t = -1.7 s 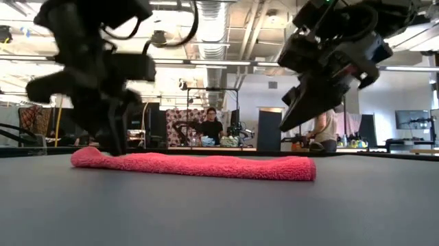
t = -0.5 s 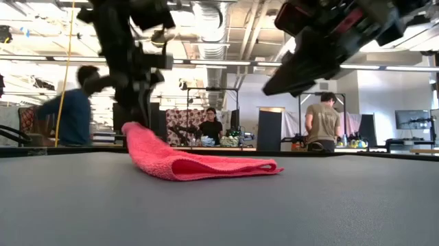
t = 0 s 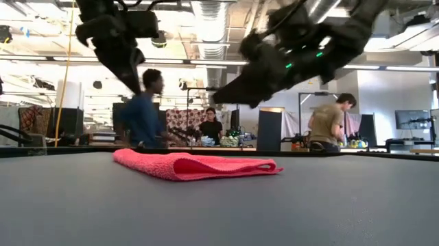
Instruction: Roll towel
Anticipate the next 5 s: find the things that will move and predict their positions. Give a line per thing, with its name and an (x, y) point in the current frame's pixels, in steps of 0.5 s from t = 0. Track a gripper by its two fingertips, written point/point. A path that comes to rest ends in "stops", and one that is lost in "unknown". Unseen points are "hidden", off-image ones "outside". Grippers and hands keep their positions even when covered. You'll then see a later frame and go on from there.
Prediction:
pink towel: (192, 165) (190, 165) (181, 165) (151, 165) (147, 167) (129, 169) (125, 170) (122, 170) (123, 170) (117, 169) (94, 165)
left gripper: (136, 95)/(141, 94) (138, 131)/(149, 128) (137, 158)/(150, 154) (121, 143)/(129, 141) (99, 146)/(108, 144) (31, 171)/(55, 169) (14, 158)/(52, 151) (0, 154)/(51, 144) (5, 181)/(56, 172) (20, 175)/(46, 166) (0, 152)/(5, 146)
right gripper: (215, 103)/(212, 97) (197, 132)/(193, 128) (190, 156)/(185, 153) (220, 147)/(214, 144) (215, 119)/(211, 115) (215, 103)/(211, 96) (191, 135)/(186, 118) (173, 166)/(168, 140) (178, 189)/(171, 164) (173, 182)/(172, 172) (182, 166)/(175, 157)

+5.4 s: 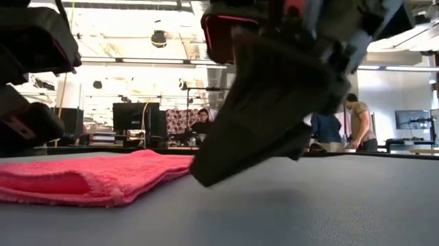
right gripper: (205, 184)/(192, 169) (147, 143)/(138, 126) (119, 152)/(110, 138) (83, 183)/(78, 169) (54, 208)/(52, 194) (51, 182)/(74, 176) (36, 148)/(81, 149) (34, 134)/(78, 137) (36, 134)/(81, 137) (39, 135)/(83, 137) (51, 138)/(98, 139)

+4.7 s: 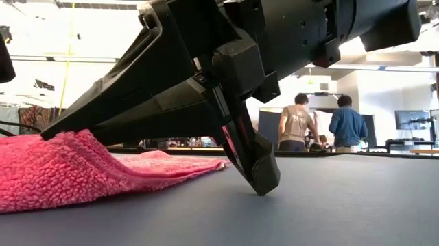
pink towel: (84, 172) (86, 171) (86, 179) (86, 180) stops
left gripper: outside outside outside outside outside outside outside outside (0, 167)/(0, 164) (0, 188)/(0, 181) (0, 188)/(0, 181)
right gripper: (44, 137)/(89, 137) (56, 139)/(104, 140) (68, 150)/(125, 148) (71, 152)/(128, 150) (68, 154)/(130, 152) (65, 156)/(130, 153) (65, 155)/(130, 153) (73, 150)/(133, 148) (79, 159)/(144, 157) (93, 167)/(156, 184) (201, 187)/(219, 193)

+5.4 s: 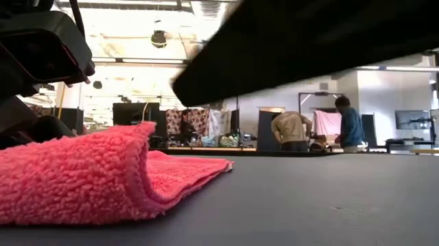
pink towel: (89, 178) (89, 176) (87, 182) (86, 185) (86, 179) (86, 166) (86, 179) (88, 183) (90, 182) (91, 184) (85, 191)
left gripper: (0, 188)/(0, 181) (0, 188)/(0, 181) (0, 188)/(0, 181) (0, 180)/(0, 174) (0, 150)/(0, 147) outside outside (0, 187)/(0, 177) (0, 191)/(0, 180) stops
right gripper: (184, 101)/(176, 83) (79, 83)/(70, 60) (96, 162)/(98, 143) (106, 222)/(122, 210) (92, 204)/(131, 208) (99, 157)/(136, 174) (84, 155)/(128, 189) (146, 177)/(191, 215) (80, 139)/(100, 119) (72, 134)/(86, 76) (80, 184)/(100, 116)

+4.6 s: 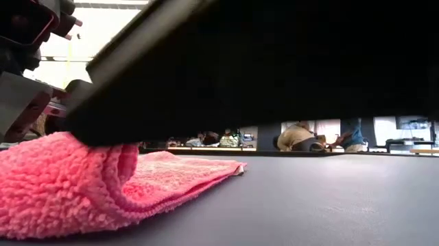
pink towel: (91, 184) (83, 192) (75, 202) (75, 201) (117, 116) (121, 112) (126, 107) (130, 103) (113, 143) (102, 166) (98, 166)
left gripper: (0, 191)/(0, 181) (0, 193)/(0, 183) (0, 198)/(0, 188) (0, 195)/(0, 184) outside outside outside outside outside (124, 136)/(137, 135) (26, 89)/(47, 78)
right gripper: (77, 135)/(91, 72) (80, 197)/(103, 127) (106, 236)/(127, 198) (75, 222)/(127, 222) (195, 38)/(219, 58) (218, 40)/(242, 60) (241, 42)/(265, 63) (264, 44)/(288, 65) (232, 129)/(256, 140) (213, 179)/(235, 185) (206, 176)/(228, 181)

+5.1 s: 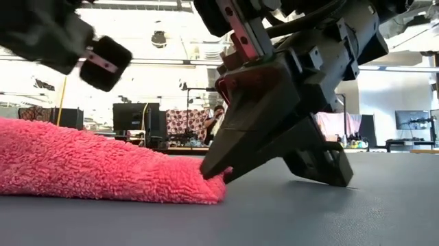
pink towel: (97, 167) (97, 167) (99, 167) (98, 167) (101, 173) (98, 177) (89, 172) (88, 170) (88, 168) (88, 165) (85, 167)
left gripper: (0, 79)/(24, 65) (0, 109)/(41, 112) (0, 126)/(57, 133) (0, 129)/(48, 137) (0, 149)/(19, 150) (0, 167)/(0, 163) (0, 174)/(0, 167) (0, 174)/(0, 166) (0, 174)/(0, 164) (0, 174)/(0, 164) (0, 158)/(0, 151)
right gripper: (204, 175)/(226, 180) (206, 176)/(227, 182) (209, 177)/(230, 183) (205, 176)/(226, 182) (207, 176)/(227, 187) (220, 178)/(236, 190) (235, 180)/(241, 181) (187, 178)/(190, 155) (140, 176)/(140, 128) (137, 166)/(149, 132) (130, 176)/(144, 158)

